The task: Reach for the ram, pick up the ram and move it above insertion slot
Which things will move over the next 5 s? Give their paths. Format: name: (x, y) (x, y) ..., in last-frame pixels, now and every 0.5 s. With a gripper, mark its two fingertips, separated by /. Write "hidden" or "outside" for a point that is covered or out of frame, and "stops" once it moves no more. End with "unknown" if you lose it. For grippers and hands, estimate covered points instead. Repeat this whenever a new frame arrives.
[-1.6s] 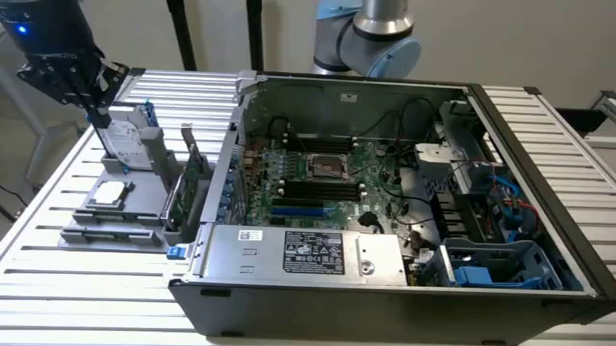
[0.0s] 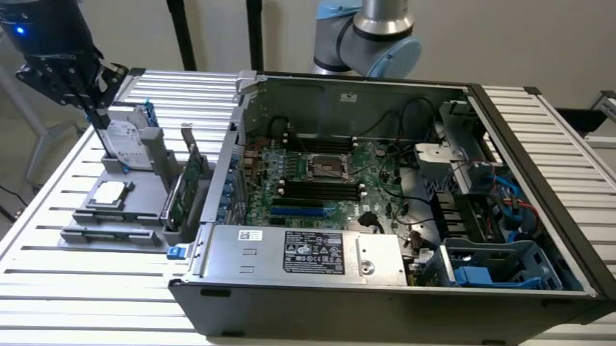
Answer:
gripper: (105, 125)/(105, 125) (98, 135)/(98, 135) (91, 145)/(90, 145) (85, 153)/(85, 153) stops

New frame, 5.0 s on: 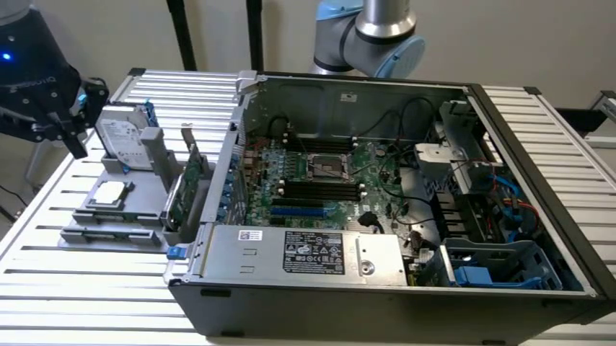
gripper: (82, 154)/(82, 154) (82, 154)/(81, 154) (81, 155)/(81, 155) (82, 157)/(82, 157) (83, 159)/(82, 159) (83, 161)/(83, 161) (84, 163)/(83, 163) (85, 165)/(84, 165) (85, 167)/(85, 167) stops

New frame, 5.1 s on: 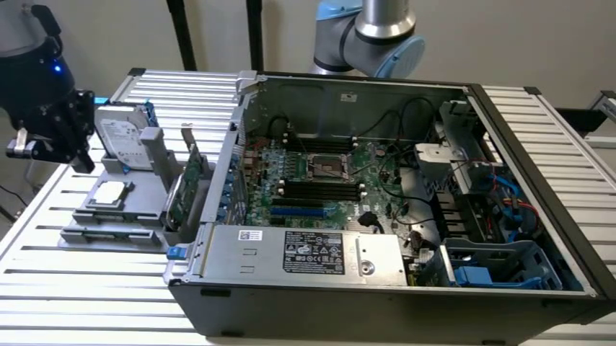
gripper: (87, 170)/(86, 171) (88, 172)/(88, 172) (88, 172)/(88, 172) (91, 169)/(85, 176) (94, 167)/(84, 181) (96, 172)/(87, 186) (98, 177)/(89, 191) (100, 182)/(91, 197) (101, 188)/(92, 203) (103, 195)/(94, 210) (104, 201)/(95, 216)

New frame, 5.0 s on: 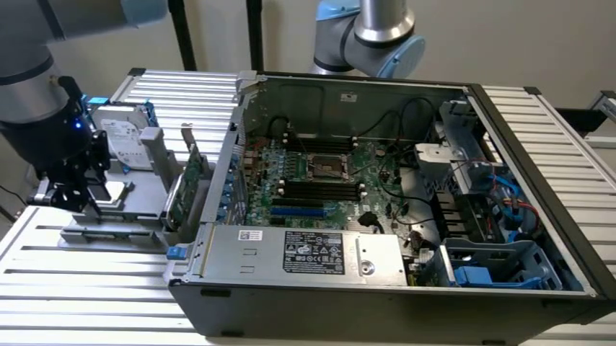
gripper: (104, 201)/(95, 216) (105, 206)/(97, 221) (107, 211)/(99, 226) (109, 216)/(101, 231) (111, 220)/(103, 235) (113, 224)/(105, 239) (115, 227)/(107, 242) stops

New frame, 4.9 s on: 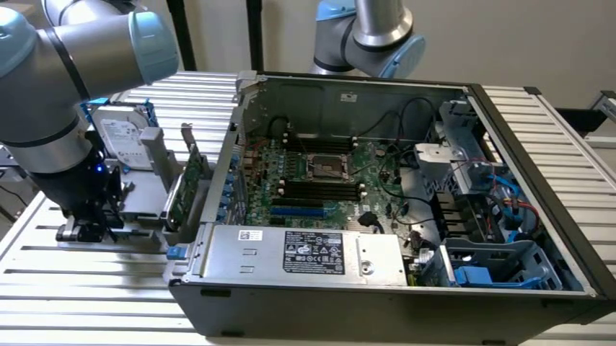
green RAM stick: (109, 235) (109, 235) (110, 235) (110, 235) (110, 235) (109, 234) (106, 229) (102, 224) (99, 218) (95, 210) (93, 199)
gripper: (117, 229)/(110, 244) (115, 234)/(112, 240) (114, 236)/(113, 238) (114, 236)/(113, 238) (114, 236)/(113, 238) (114, 236)/(113, 238) (114, 235)/(112, 237) (109, 228)/(108, 230) (103, 219)/(102, 221) (100, 210)/(99, 212) (98, 200)/(97, 202)

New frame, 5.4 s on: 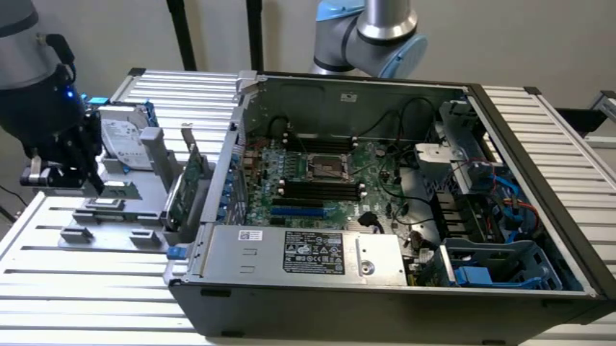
green RAM stick: (91, 189) (92, 179) (97, 169) (110, 158) (122, 148) (135, 137) (147, 127) (168, 126) (188, 124) (209, 124) (230, 123)
gripper: (97, 191)/(96, 193) (98, 180)/(97, 182) (104, 168)/(103, 170) (115, 155)/(114, 157) (128, 141)/(127, 144) (144, 132)/(143, 134) (162, 125)/(161, 127) (183, 123)/(182, 125) (203, 123)/(203, 125) (224, 123)/(224, 125) (245, 123)/(245, 125)

